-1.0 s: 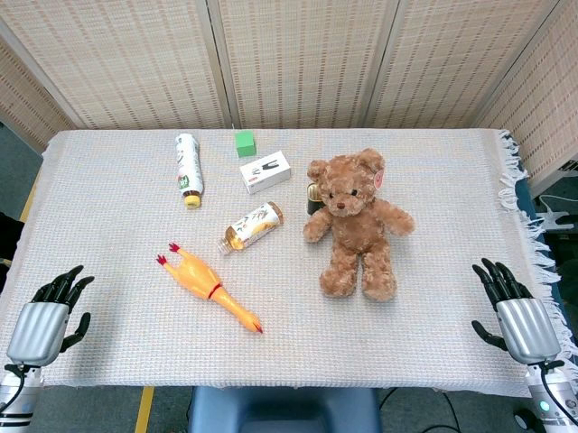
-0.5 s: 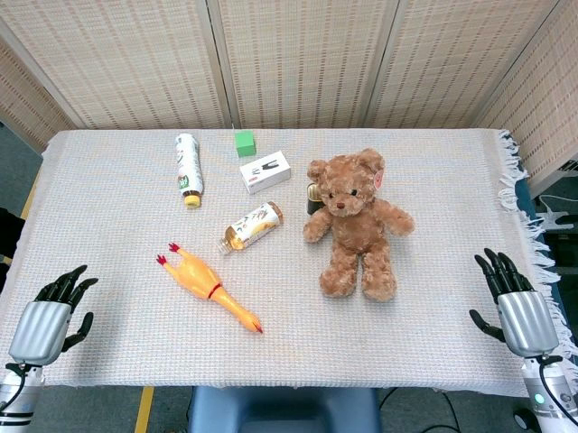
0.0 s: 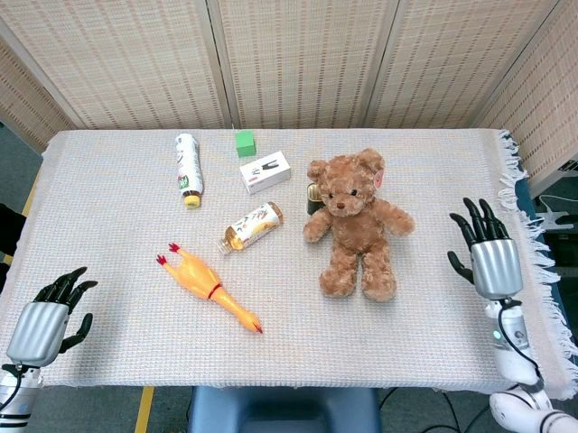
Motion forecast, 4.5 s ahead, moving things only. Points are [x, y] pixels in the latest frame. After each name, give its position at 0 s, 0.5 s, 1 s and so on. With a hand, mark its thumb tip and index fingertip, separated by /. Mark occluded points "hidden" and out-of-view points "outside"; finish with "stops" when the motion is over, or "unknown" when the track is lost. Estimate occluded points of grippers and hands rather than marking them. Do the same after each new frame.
left robot hand: [89, 315]/[96, 282] [91, 316]/[98, 285] [92, 317]/[100, 286] [92, 318]/[101, 287] [94, 320]/[103, 288] [95, 320]/[104, 290] stops
right robot hand: [450, 253]/[452, 215] [415, 244]/[410, 211] [404, 241]/[399, 209] [401, 239]/[396, 210] [406, 232]/[403, 208] [407, 237]/[404, 215] [407, 234]/[406, 213] [407, 233]/[406, 211] [406, 235]/[406, 214] [436, 285]/[443, 232]

